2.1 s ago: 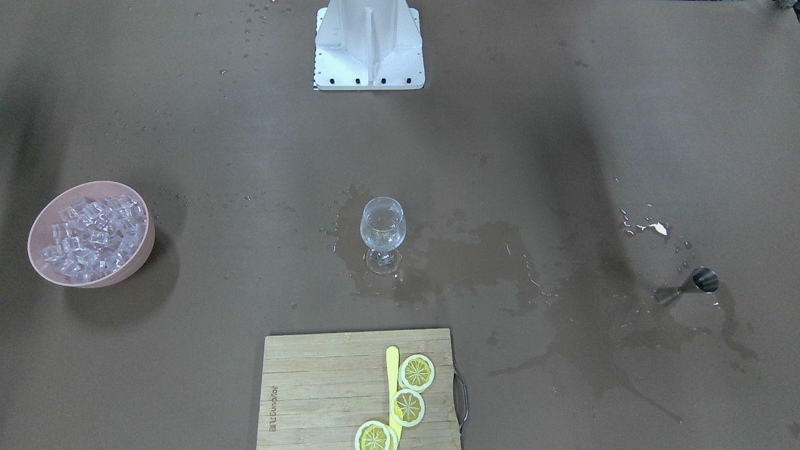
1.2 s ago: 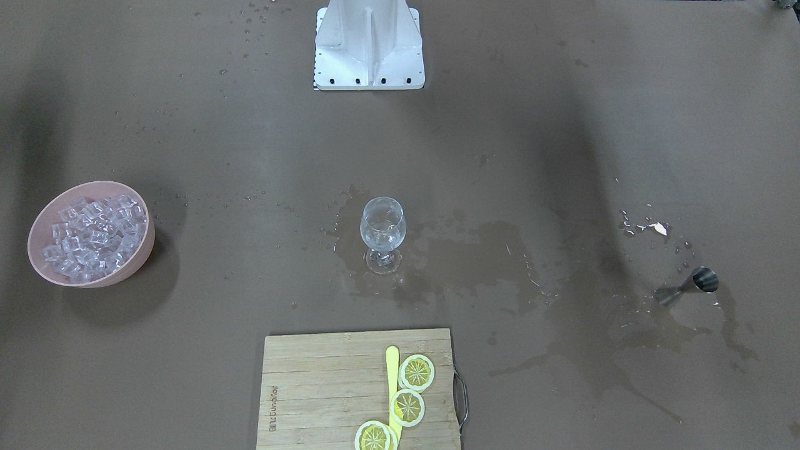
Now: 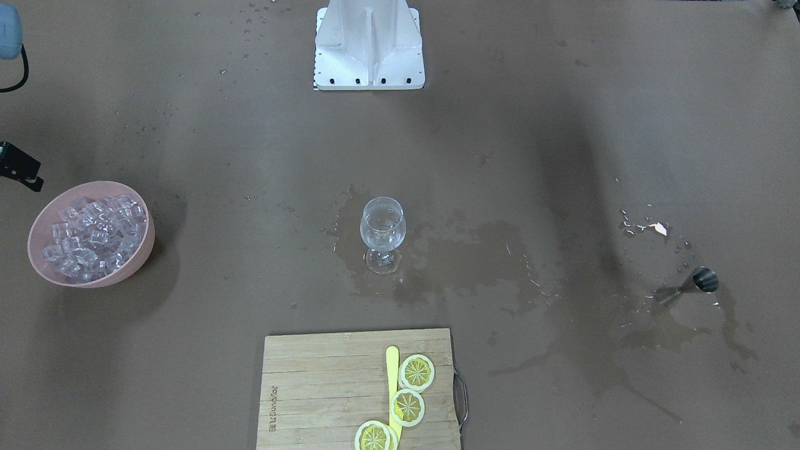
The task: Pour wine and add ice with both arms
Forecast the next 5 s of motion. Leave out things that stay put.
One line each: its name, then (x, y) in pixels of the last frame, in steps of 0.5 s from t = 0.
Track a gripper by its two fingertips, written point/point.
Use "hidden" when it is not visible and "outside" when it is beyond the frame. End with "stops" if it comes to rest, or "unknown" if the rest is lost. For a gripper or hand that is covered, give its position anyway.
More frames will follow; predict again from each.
robot's left gripper: outside outside outside outside outside/(756, 230) (757, 250)/(713, 247) (738, 264)/(695, 262) (731, 283)/(688, 282) (720, 285)/(679, 285) (713, 286)/(673, 286) (708, 289)/(667, 289)
robot's right gripper: (39, 187)/outside (61, 205)/(5, 203) (62, 211)/(6, 208) (68, 214)/(13, 211) (91, 213)/(38, 210) (99, 213)/(47, 211) (105, 216)/(60, 213) (114, 238)/(69, 235) (113, 242)/(72, 238) (110, 237)/(71, 232) (114, 233)/(78, 228)

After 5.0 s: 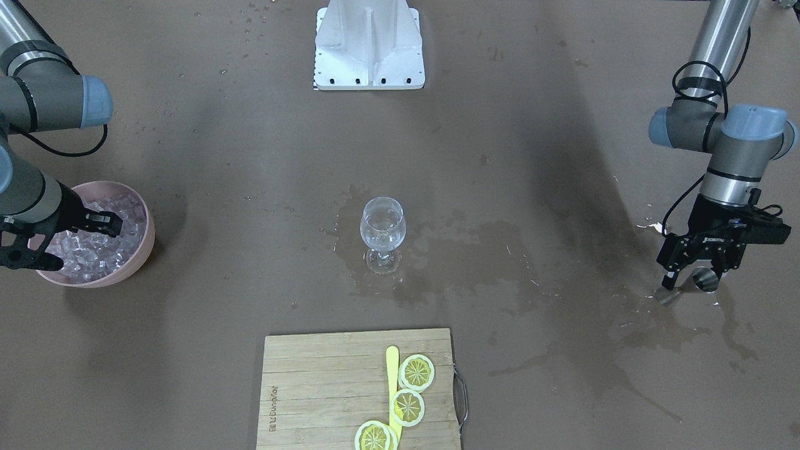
clear ice cube: (69, 246) (69, 246) (69, 246) (69, 246) (69, 246) (69, 246) (69, 246) (65, 246) (58, 246) (51, 246) (45, 245)
robot's left gripper: (708, 289)/(668, 289) (706, 291)/(665, 291) (705, 292)/(664, 293) (704, 290)/(665, 290) (705, 291)/(667, 291) (705, 293)/(668, 294) (697, 295)/(665, 296) (694, 296)/(666, 296) stops
robot's right gripper: (114, 233)/(78, 228) (113, 231)/(81, 226) (112, 230)/(91, 228) (111, 232)/(89, 229) (108, 234)/(84, 230) (102, 235)/(85, 232) (101, 235)/(86, 233) (100, 237)/(85, 234) (89, 240)/(73, 237) (68, 242)/(51, 239) (50, 243)/(33, 240)

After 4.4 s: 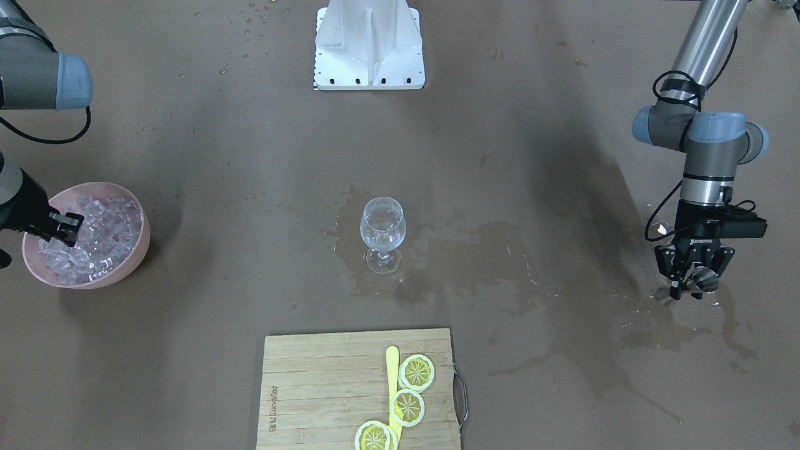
steel jigger: (688, 286) (688, 288) (688, 290) (686, 292) (669, 299) (641, 307) (612, 291) (583, 275) (543, 256) (502, 244) (461, 231)
clear ice cube: (52, 246) (47, 245) (41, 244) (35, 242) (28, 240) (18, 240) (25, 236) (33, 232) (38, 230) (39, 226) (39, 222)
robot's left gripper: (696, 299)/(674, 299) (693, 300)/(676, 300) (688, 300)/(678, 300) (686, 301)/(676, 301) (670, 309)/(660, 309) (639, 320)/(628, 318) (615, 307)/(603, 303) (587, 291)/(575, 286) (544, 276)/(530, 271) (498, 264)/(484, 259) (449, 247)/(437, 242)
robot's right gripper: (72, 241)/(56, 238) (52, 243)/(35, 240) (52, 241)/(35, 238) (50, 237)/(33, 234) (47, 237)/(29, 234) (36, 237)/(18, 234) (35, 234)/(15, 234) (53, 227)/(32, 229) (53, 225)/(33, 227) (55, 222)/(35, 224) (56, 218)/(35, 221)

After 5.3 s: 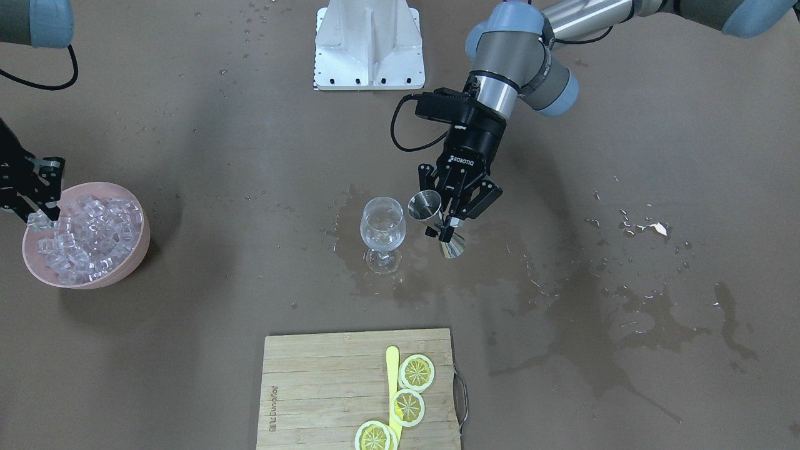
steel jigger: (438, 224) (435, 225) (433, 225) (431, 226) (429, 225) (425, 221) (421, 218) (424, 222) (430, 228) stops
clear ice cube: (40, 220) (37, 212) (39, 208) (43, 205) (45, 203) (43, 197) (49, 188) (54, 193) (60, 201) (76, 207) (104, 211)
robot's left gripper: (442, 243)/(431, 239) (440, 243)/(431, 240) (434, 241)/(426, 238) (430, 240)/(423, 237) (434, 242)/(428, 240) (425, 233)/(422, 233) (423, 231)/(419, 231) (425, 233)/(423, 233) (436, 241)/(433, 242) stops
robot's right gripper: (54, 216)/(34, 219) (53, 209)/(32, 211) (57, 202)/(36, 203) (61, 199)/(41, 201) (61, 199)/(41, 201) (57, 193)/(37, 195) (66, 182)/(46, 183) (69, 183)/(50, 184) (72, 194)/(53, 194) (85, 202)/(65, 203) (110, 198)/(90, 199)

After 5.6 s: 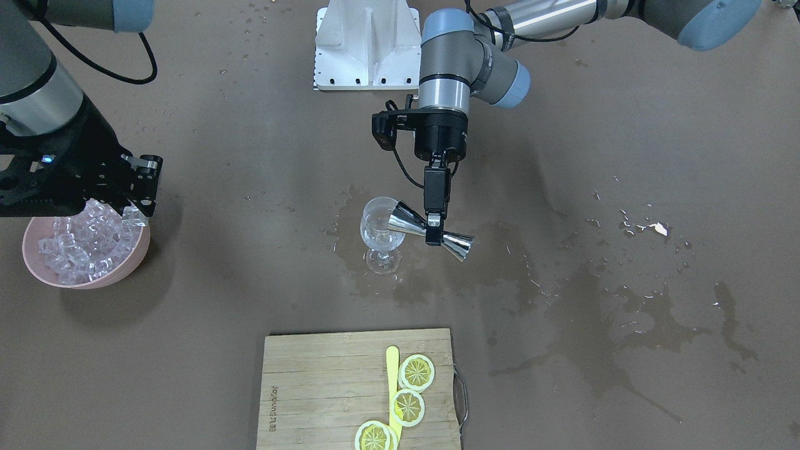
steel jigger: (431, 231) (429, 226) (426, 222) (492, 249) (560, 264) (627, 263) (688, 263) (710, 270) (730, 277) (729, 283) (713, 286)
clear ice cube: (135, 216) (162, 223) (190, 230) (245, 231) (293, 227) (332, 217) (367, 210) (376, 216) (384, 223) stops
robot's left gripper: (434, 246)/(435, 247) (428, 238)/(429, 240) (428, 235)/(426, 237) (490, 269)/(482, 267) (577, 293)/(563, 288) (649, 291)/(633, 286) (692, 276)/(676, 272) (719, 283)/(706, 280) (728, 289)/(716, 287) (728, 294)/(716, 293) (715, 298)/(704, 297)
robot's right gripper: (150, 212)/(130, 212) (181, 218)/(161, 218) (205, 226)/(185, 226) (254, 230)/(235, 230) (306, 224)/(287, 224) (351, 211)/(333, 211) (374, 203)/(357, 203) (381, 202)/(364, 202) (390, 214)/(374, 214) (391, 215)/(372, 216) (405, 212)/(359, 213)

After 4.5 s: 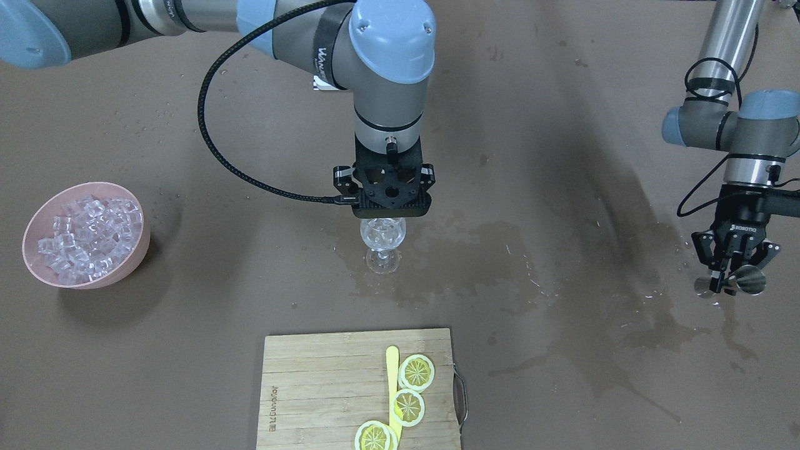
steel jigger: (729, 284) (712, 287) (698, 289) (694, 289) (690, 289) stops
robot's left gripper: (728, 295)/(716, 293) (713, 299)/(702, 297) (695, 299)/(684, 298) (691, 299)/(680, 297) (691, 299)/(679, 297) (692, 300)/(678, 297) (692, 302)/(673, 299) (704, 299)/(664, 292) (723, 281)/(677, 272) (778, 258)/(733, 251) outside
robot's right gripper: (391, 215)/(372, 216) (405, 212)/(359, 214) (368, 229)/(309, 231) (194, 250)/(123, 255) (37, 253)/outside outside outside outside outside outside outside

